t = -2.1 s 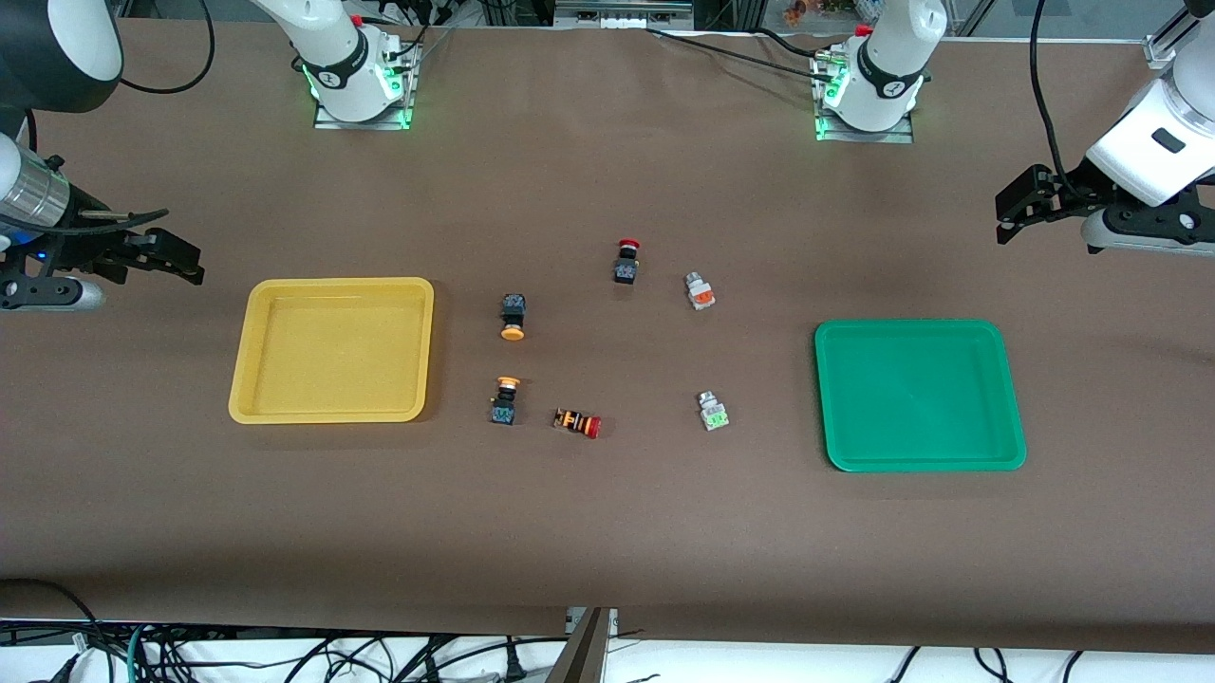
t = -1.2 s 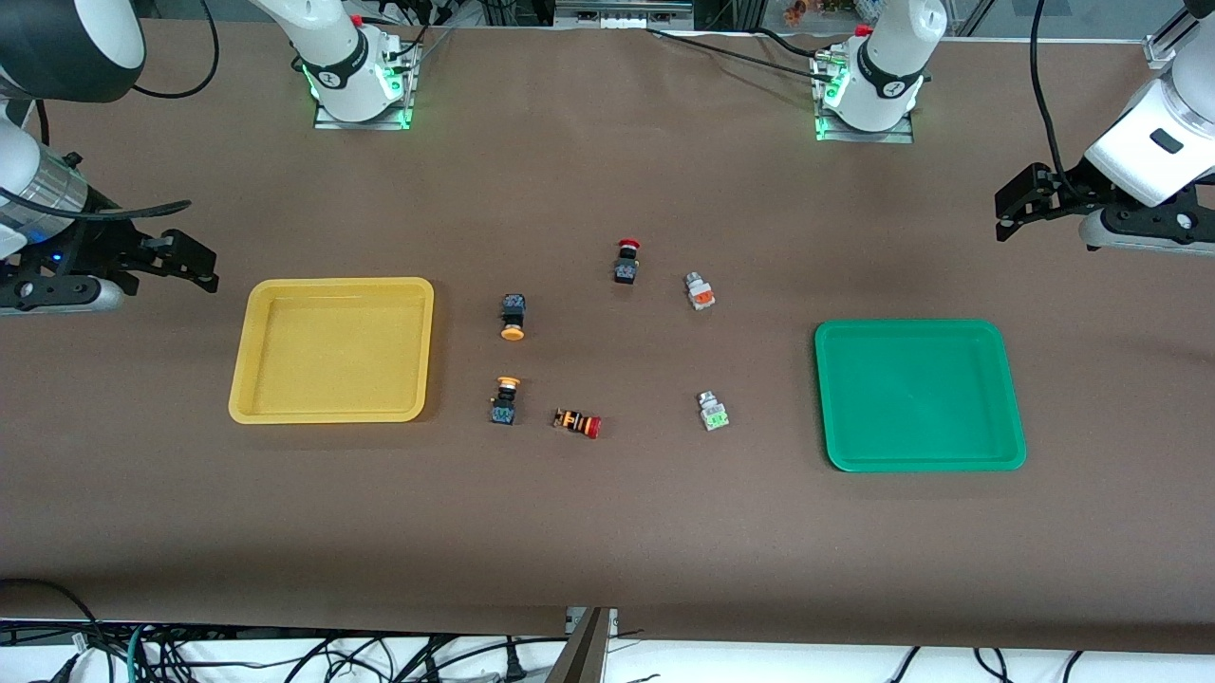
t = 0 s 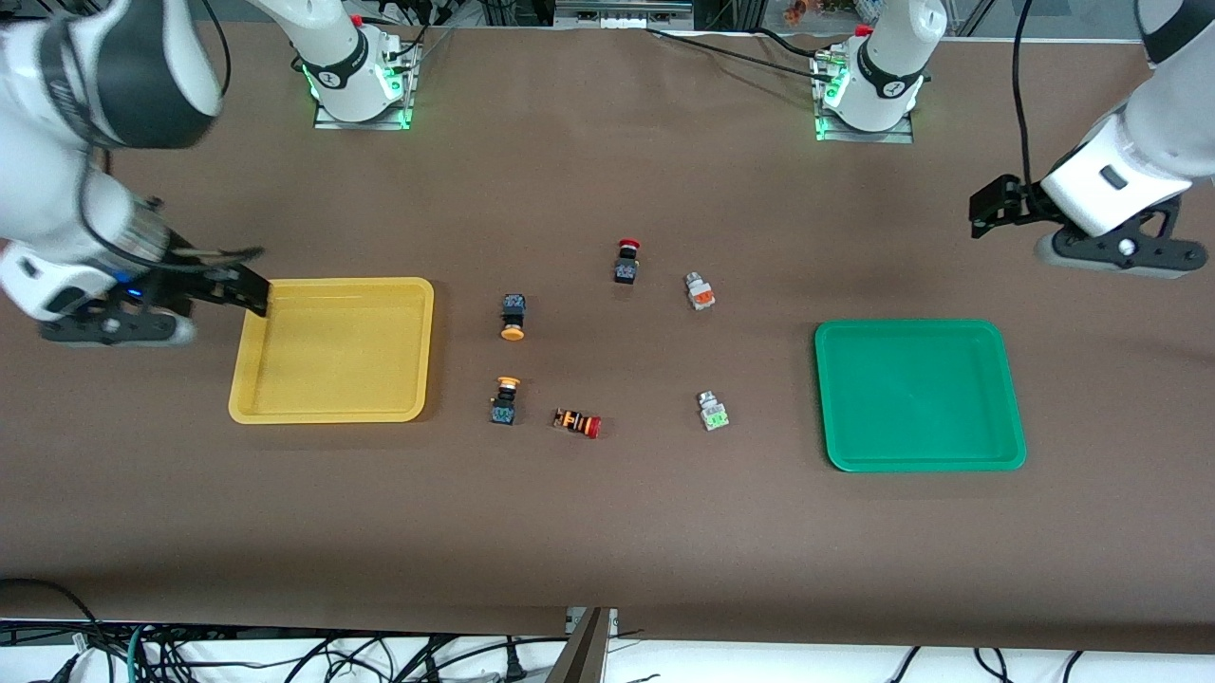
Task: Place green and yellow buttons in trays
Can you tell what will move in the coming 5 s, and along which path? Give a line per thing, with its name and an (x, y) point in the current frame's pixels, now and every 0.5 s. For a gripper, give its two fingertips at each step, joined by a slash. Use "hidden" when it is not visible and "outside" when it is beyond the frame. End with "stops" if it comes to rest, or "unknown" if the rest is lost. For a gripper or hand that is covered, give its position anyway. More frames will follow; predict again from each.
black button with small yellow cap: (505, 400) (505, 400) (505, 400) (505, 400) (505, 400) (458, 400) (387, 400) (346, 373) (327, 347) stops
white and green button: (712, 410) (712, 410) (712, 410) (712, 410) hidden hidden hidden hidden hidden hidden (877, 395)
robot's left gripper: (977, 230)/(1055, 239) (885, 281)/(952, 288) (771, 372)/(828, 364) (712, 428)/(764, 418) (680, 413)/(729, 402) (692, 412)/(731, 404) (713, 415)/(735, 411) (820, 380)/(845, 383) (872, 391)/(894, 397) (819, 356)/(873, 371) (707, 307)/(758, 304)
robot's right gripper: (194, 311)/(263, 311) (383, 361)/(440, 367) (450, 389)/(499, 401) (476, 402)/(521, 414) (486, 409)/(511, 416) (475, 418)/(496, 424) (378, 417)/(402, 420) (303, 384)/(326, 385) (309, 358)/(342, 359) (350, 354)/(402, 362) (439, 337)/(487, 350)

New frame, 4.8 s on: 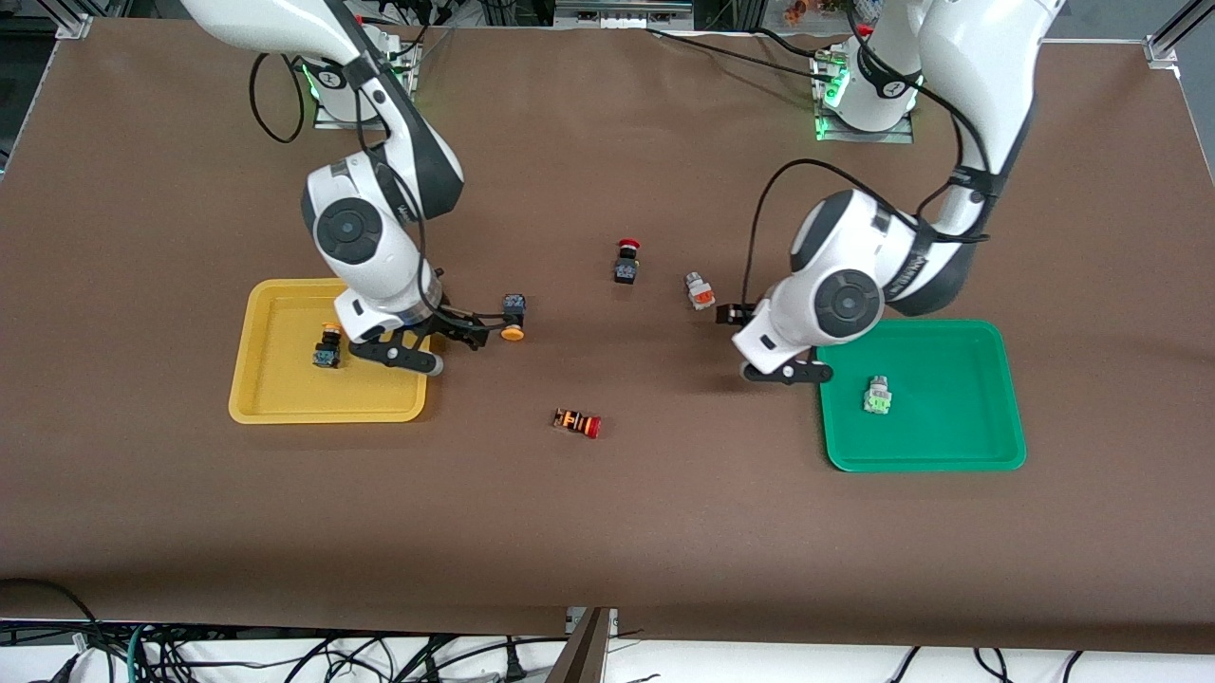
black button with wide yellow cap: (513, 317) (513, 317) (513, 317) (513, 317) hidden hidden hidden (372, 355) stops
white and orange button: (699, 290) hidden hidden hidden hidden hidden (938, 389) (932, 396) stops
robot's left gripper: (733, 319)/(786, 321) (674, 292)/(721, 287) (669, 286)/(708, 281) (681, 288)/(696, 286) (681, 290)/(697, 288) (755, 303)/(773, 302) (913, 354)/(931, 358) (931, 382)/(947, 389) (934, 361)/(991, 382) (990, 289)/(1071, 303) (1024, 258)/(1104, 258)
robot's right gripper: (421, 333)/(471, 345) (479, 335)/(523, 348) (503, 336)/(543, 346) (501, 334)/(534, 340) (509, 336)/(529, 339) (455, 361)/(476, 363) (369, 382)/(392, 382) (357, 368)/(384, 370) (332, 359)/(383, 366) (262, 349)/(315, 357) (122, 334)/(177, 339)

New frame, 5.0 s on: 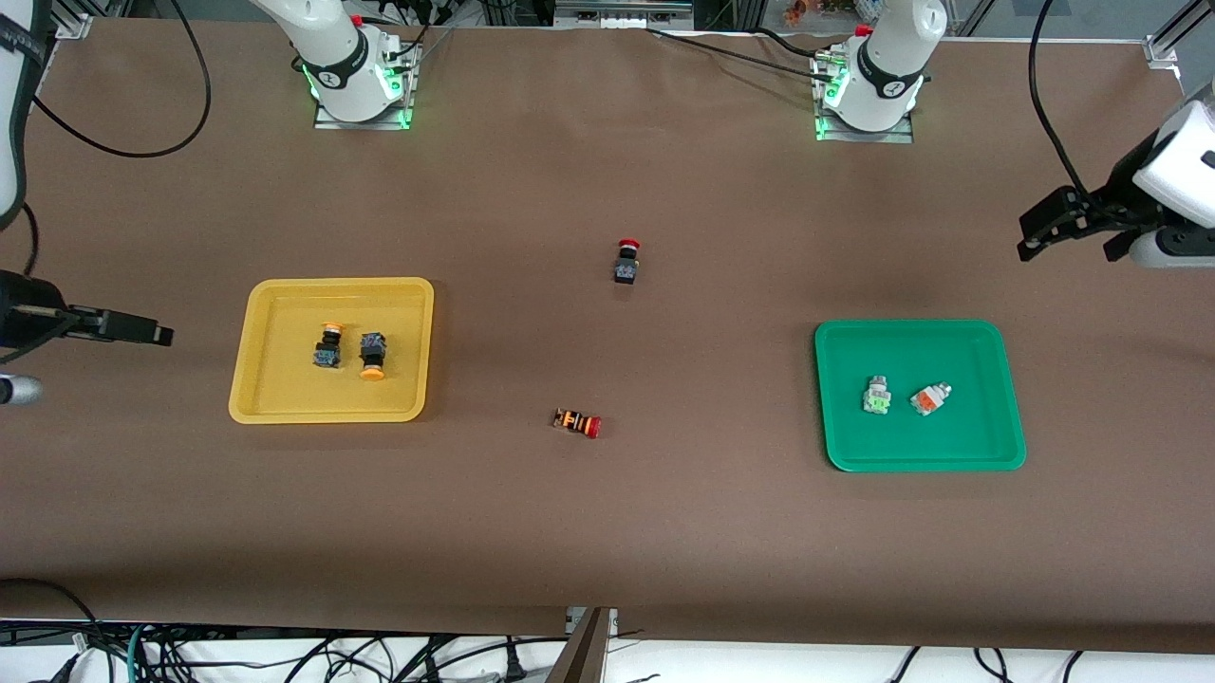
robot's left gripper: (1023, 255)/(1103, 254) (1008, 241)/(1088, 243) stops
robot's right gripper: (115, 333)/(172, 338) (112, 325)/(178, 326) (134, 346)/(203, 346) (89, 314)/(163, 320) (74, 298)/(150, 304) (94, 300)/(169, 303) (91, 301)/(166, 304) (136, 318)/(205, 319) (147, 321)/(217, 320) stops

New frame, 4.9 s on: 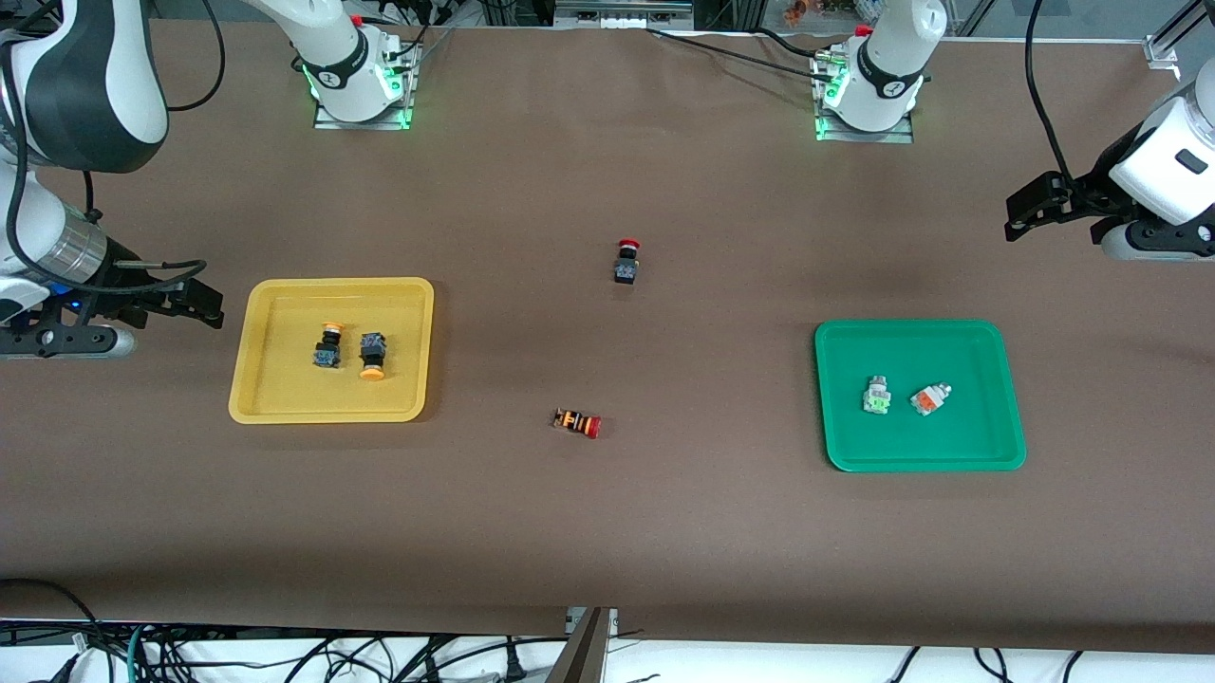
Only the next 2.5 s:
robot's right gripper: (148, 322)/(217, 322) (151, 323)/(219, 322) (156, 326)/(225, 324) (153, 329)/(219, 327) (104, 319)/(174, 318) (104, 319)/(176, 316)

